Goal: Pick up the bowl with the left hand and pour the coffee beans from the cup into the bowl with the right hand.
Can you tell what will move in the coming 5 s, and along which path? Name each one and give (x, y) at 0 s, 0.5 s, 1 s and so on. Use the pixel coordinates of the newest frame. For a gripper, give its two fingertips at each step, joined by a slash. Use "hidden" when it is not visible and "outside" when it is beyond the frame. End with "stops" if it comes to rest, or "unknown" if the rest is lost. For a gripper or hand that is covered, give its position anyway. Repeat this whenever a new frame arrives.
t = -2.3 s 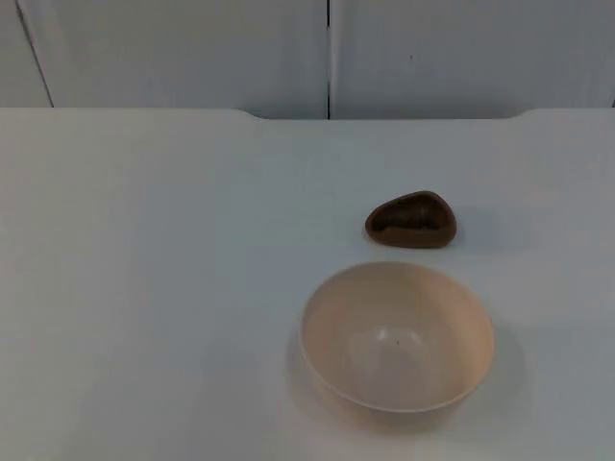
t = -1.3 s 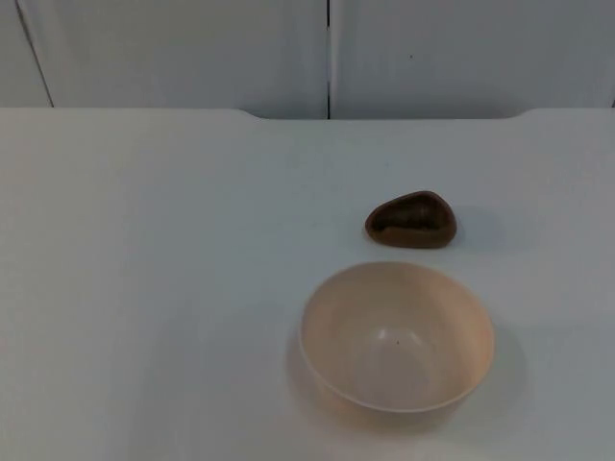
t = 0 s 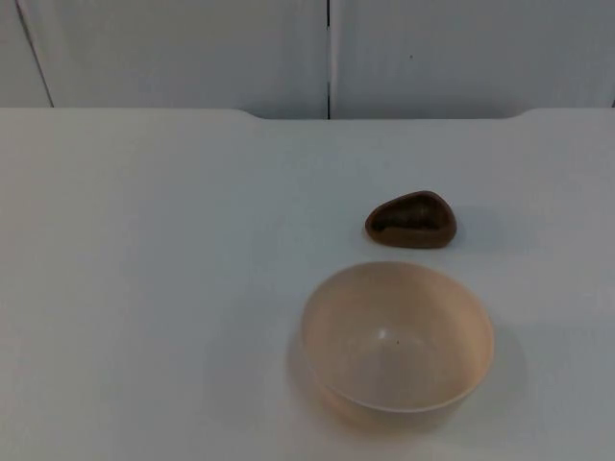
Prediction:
robot's left gripper: outside outside outside outside (59, 81)/(165, 53) (164, 146)/(274, 137) (204, 209)/(310, 207) (225, 260)/(322, 263) (235, 283)/(328, 283) (248, 315)/(337, 316) (252, 333)/(339, 336)

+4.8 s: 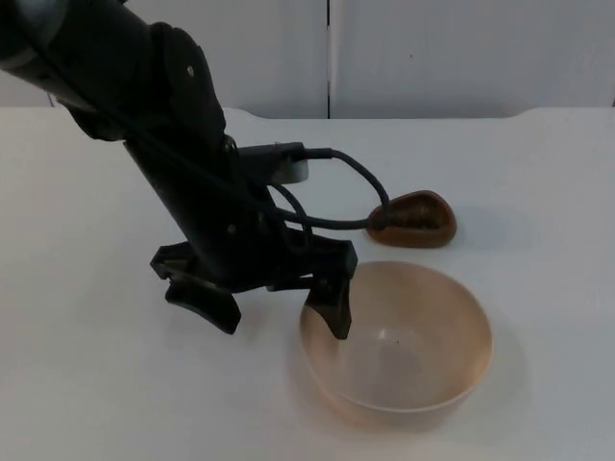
beige bowl: (397, 337) (392, 336) (388, 336) (376, 319) (353, 271) (302, 241) (255, 228) (255, 228) (238, 219) (247, 221) (235, 233)
robot's left gripper: (248, 330)/(335, 333) (255, 333)/(338, 336) (276, 333)/(318, 335) (300, 325)/(301, 325) (270, 245)/(271, 245) (220, 234)/(221, 234) (180, 228)/(181, 228) (186, 233)/(187, 232) (160, 229)/(161, 228) (161, 231)/(162, 231) (144, 240)/(145, 240)

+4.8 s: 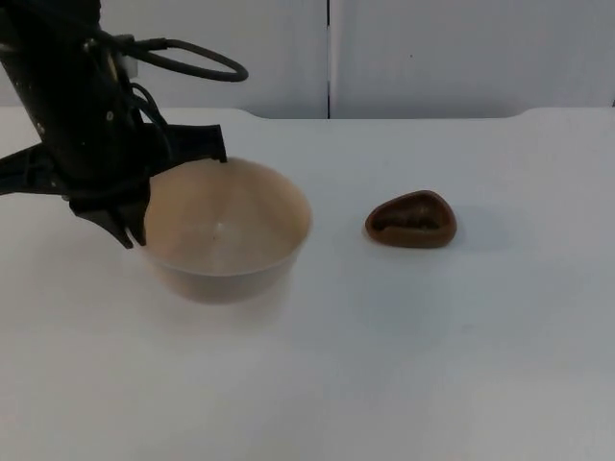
beige bowl: (223, 229) (253, 239) (249, 238) (249, 238) (249, 236) (255, 241) (287, 262) (307, 274) stops
robot's left gripper: (135, 237)/(136, 237) (163, 243)/(164, 243) (161, 242)/(162, 242) (161, 242)/(162, 242) (162, 241)/(163, 241) (159, 244)/(161, 244) (216, 273)/(217, 273) stops
robot's right gripper: outside outside outside outside outside outside (497, 42)/(586, 44) (443, 122)/(524, 118) (420, 165)/(493, 159) (421, 197)/(488, 191) (421, 197)/(484, 192)

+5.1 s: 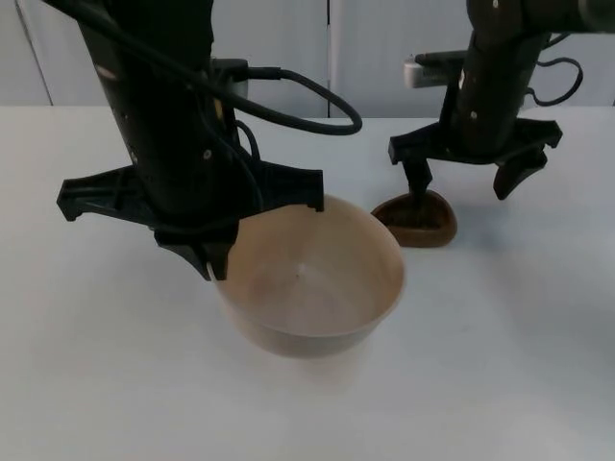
beige bowl: (307, 274) (307, 274) (307, 274) (307, 274) (307, 273) (307, 273) (309, 271) (317, 260) (322, 229) (318, 225) (318, 225)
brown cup: (412, 221) (412, 221) (413, 219) (414, 216) (422, 186) (441, 134) (473, 23) (461, 0) (455, 55) (430, 77) (415, 53)
coffee beans: (407, 220) (407, 220) (408, 218) (408, 215) (416, 187) (432, 136) hidden hidden (438, 65) (408, 96) (391, 74)
robot's left gripper: (219, 270)/(220, 270) (218, 270)/(220, 270) (218, 270)/(220, 270) (218, 270)/(220, 270) (218, 270)/(220, 270) (219, 270)/(220, 270) (220, 269)/(221, 268) (230, 259)/(231, 259) (235, 240)/(236, 240) (231, 236)/(232, 236) (231, 236)/(232, 236)
robot's right gripper: (421, 204)/(483, 199) (420, 216)/(477, 212) (430, 219)/(458, 218) (436, 218)/(447, 217) (445, 189)/(456, 188) (466, 125)/(477, 123) outside outside (478, 42)/(491, 38) (446, 51)/(458, 42) (428, 15)/(439, 3)

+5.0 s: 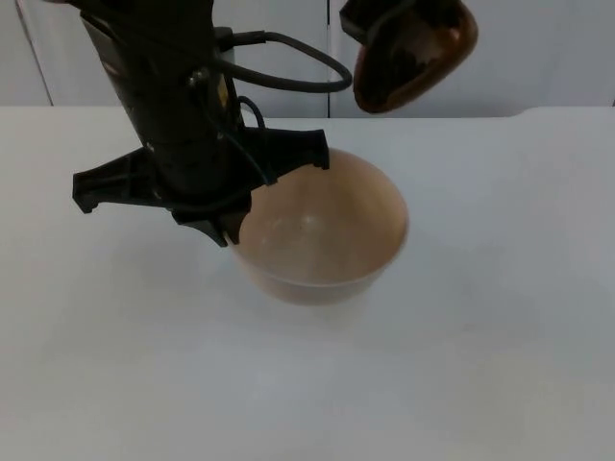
brown cup: (415, 53) (414, 38) (381, 8) (376, 4) (364, 2) (359, 1) (355, 0) (353, 0) (365, 2) (396, 25) (429, 51)
coffee beans: (391, 74) (390, 58) (365, 26) (357, 61) (330, 180) (310, 271) (313, 276) stops
robot's right gripper: (428, 15)/(439, 3) outside outside outside outside outside outside outside outside outside (438, 17)/(448, 5)

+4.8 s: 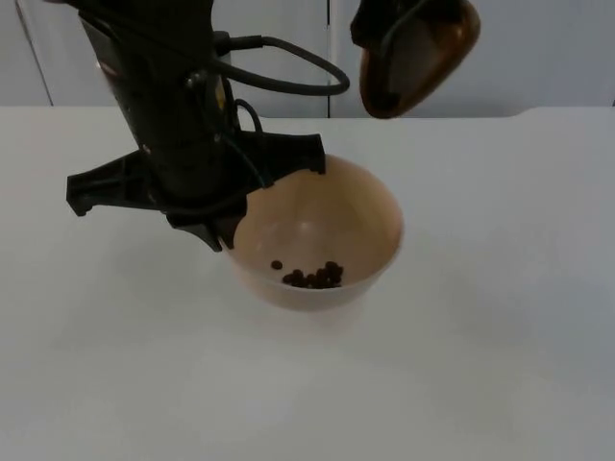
beige bowl: (312, 231) (308, 234) (304, 233) (276, 218) (248, 220) (239, 236) (235, 254) (231, 273) stops
brown cup: (419, 52) (444, 51) (441, 43) (422, 104) (444, 153) (447, 196) (443, 239) (438, 281) stops
coffee beans: (311, 277) (308, 279) (304, 279) (279, 262) (254, 265) (249, 279) (248, 294) (247, 309) stops
robot's left gripper: (225, 241)/(226, 241) (222, 244)/(223, 243) (219, 243)/(220, 243) (195, 224)/(196, 223) (166, 217)/(167, 217) (157, 284)/(158, 283) (161, 289)/(163, 288) (159, 290)/(160, 290) (159, 289)/(160, 289) (159, 289)/(160, 289) (112, 291)/(196, 282)
robot's right gripper: (423, 22)/(432, 8) (461, 24)/(472, 16) (469, 20)/(480, 16) (444, 103)/(455, 101) (476, 145)/(487, 144) (471, 219)/(482, 218) (467, 270)/(478, 270) (465, 281)/(476, 281) (463, 280)/(473, 280) (458, 281)/(475, 281) (438, 261)/(487, 259)

